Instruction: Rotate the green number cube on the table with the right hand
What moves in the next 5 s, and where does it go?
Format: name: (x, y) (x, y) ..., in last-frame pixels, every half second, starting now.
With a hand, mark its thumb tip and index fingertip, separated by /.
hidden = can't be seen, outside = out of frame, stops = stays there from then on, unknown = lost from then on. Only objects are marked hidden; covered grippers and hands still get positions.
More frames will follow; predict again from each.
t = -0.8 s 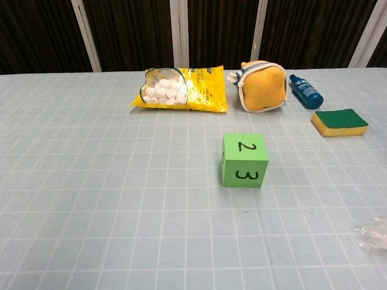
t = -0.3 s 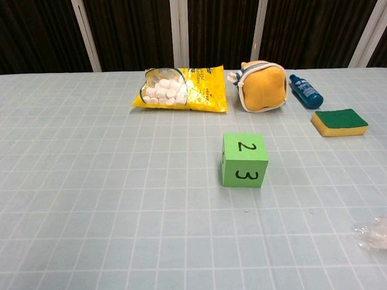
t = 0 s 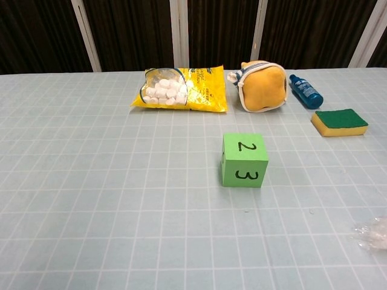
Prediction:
green number cube: (244, 160) (244, 160) (244, 160) (244, 160) (244, 160) (241, 159) (234, 157) (221, 157) (207, 163) (199, 172) (197, 180)
right robot hand: outside outside (359, 137)/(333, 132) (331, 144)/(308, 140) (297, 149)/(277, 147) (278, 147)/(261, 144) (263, 143)/(247, 138) (241, 139)/(226, 133) (211, 146)/(197, 140) (190, 162)/(177, 159) (180, 178)/(165, 177)

